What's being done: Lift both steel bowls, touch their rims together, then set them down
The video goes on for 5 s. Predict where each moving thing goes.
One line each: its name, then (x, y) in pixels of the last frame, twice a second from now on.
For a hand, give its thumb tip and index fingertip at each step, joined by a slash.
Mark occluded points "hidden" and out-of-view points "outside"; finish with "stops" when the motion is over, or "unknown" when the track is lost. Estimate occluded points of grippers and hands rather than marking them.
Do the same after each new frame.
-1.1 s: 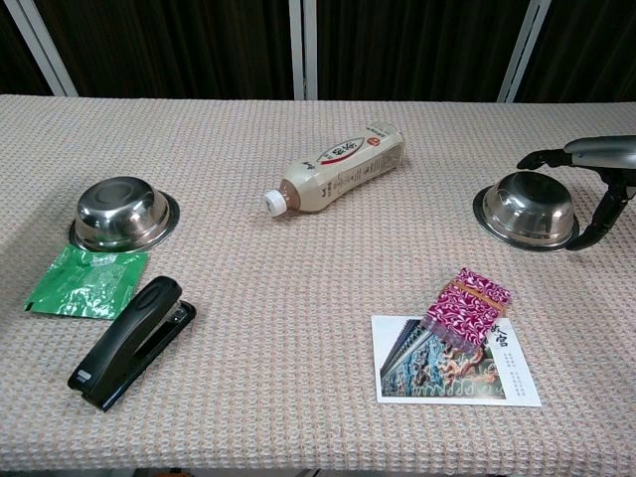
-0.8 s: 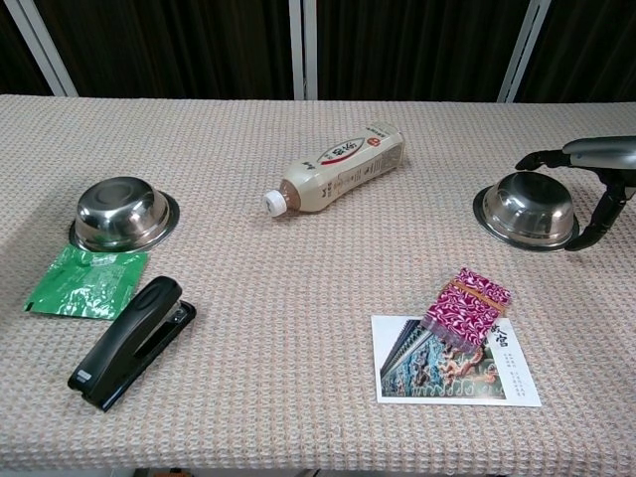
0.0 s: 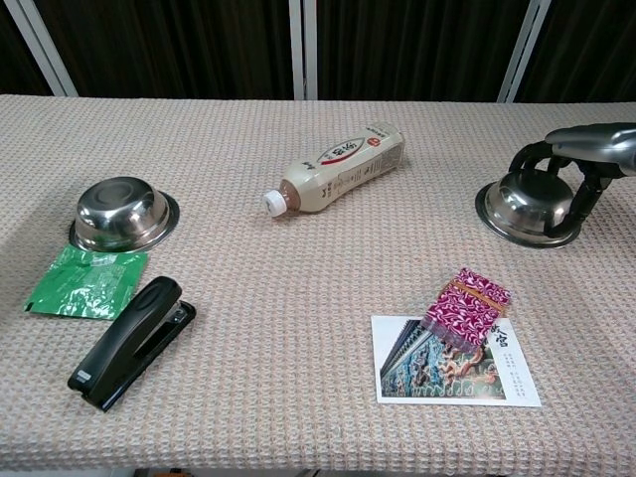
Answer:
steel bowl: (529, 208) (522, 149) (537, 17) (533, 1) (534, 1) (540, 2) (548, 2) (516, 4) (423, 15) (323, 16) (282, 15)
steel bowl: (123, 215) (123, 215) (123, 215) (123, 215) (124, 214) (125, 214) (126, 210) (137, 93) (164, 24) (220, 3) (231, 5)
left hand: outside outside (16, 184)/(54, 65) (82, 208)/(129, 109) (108, 225)/(154, 146) (117, 236)/(152, 180) (120, 230)/(151, 173) (135, 104)/(140, 48) (156, 12)/(147, 0) (209, 0)/(201, 0) (223, 0)/(214, 0)
right hand: (548, 234)/(510, 172) (536, 178)/(518, 109) (542, 3)/(552, 0) (546, 0)/(557, 0) (547, 0)/(558, 0) (547, 0)/(556, 0) (555, 0)/(564, 0) (525, 0)/(535, 0) (431, 0)/(441, 0) (330, 0)/(341, 0) (289, 0)/(300, 0)

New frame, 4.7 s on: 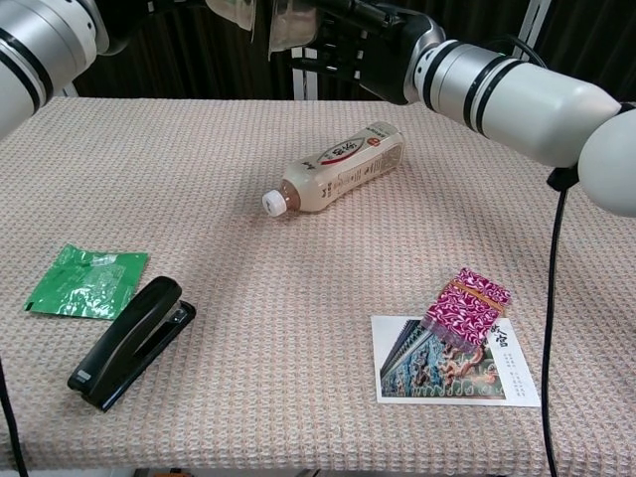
steel bowl: (292, 16) (275, 14) (275, 22) (275, 17) (276, 15) (280, 14) (295, 14) (411, 60) (539, 132) (587, 195) (566, 228)
steel bowl: (233, 3) (231, 7) (233, 12) (229, 10) (227, 9) (228, 7) (219, 6) (128, 47) (51, 112) (85, 159) (112, 188)
left hand: (223, 0)/(214, 0) (224, 0)/(214, 0) (229, 0)/(219, 0) (225, 0)/(216, 0) (223, 0)/(213, 0) (223, 0)/(213, 0) (213, 0)/(204, 0) (120, 48)/(129, 28) (40, 128)/(77, 78) (59, 155)/(100, 85) (65, 151)/(103, 55)
right hand: (301, 0)/(311, 0) (281, 0)/(293, 0) (276, 0)/(294, 0) (280, 0)/(295, 0) (284, 0)/(297, 0) (288, 0)/(300, 0) (302, 1)/(315, 0) (421, 62)/(420, 28) (565, 162)/(535, 86) (630, 203)/(590, 124) (620, 206)/(582, 114)

